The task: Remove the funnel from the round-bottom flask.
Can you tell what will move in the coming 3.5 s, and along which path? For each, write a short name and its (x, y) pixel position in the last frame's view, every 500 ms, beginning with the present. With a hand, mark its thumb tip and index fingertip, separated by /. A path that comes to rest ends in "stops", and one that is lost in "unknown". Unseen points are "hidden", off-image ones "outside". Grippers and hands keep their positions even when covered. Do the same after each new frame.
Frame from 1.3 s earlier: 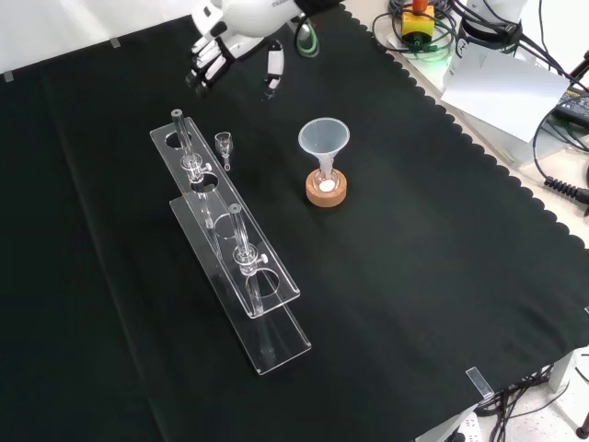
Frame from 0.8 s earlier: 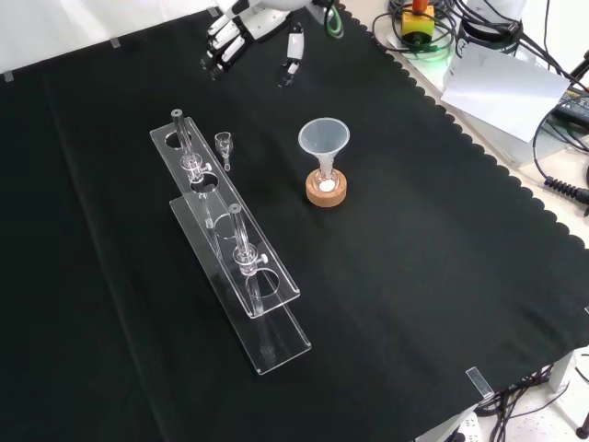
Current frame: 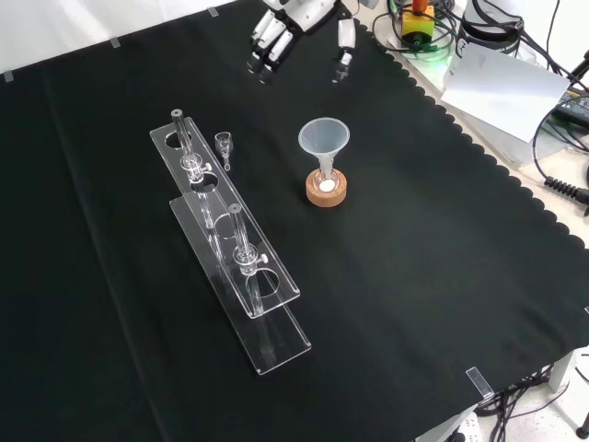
white five-fingered robot hand: (338, 79)/(264, 80) (349, 98)/(274, 106) (360, 117)/(283, 132) (362, 126)/(285, 143) (364, 133)/(287, 152) (366, 137)/(290, 158) (362, 139)/(292, 162) (359, 133)/(299, 154)

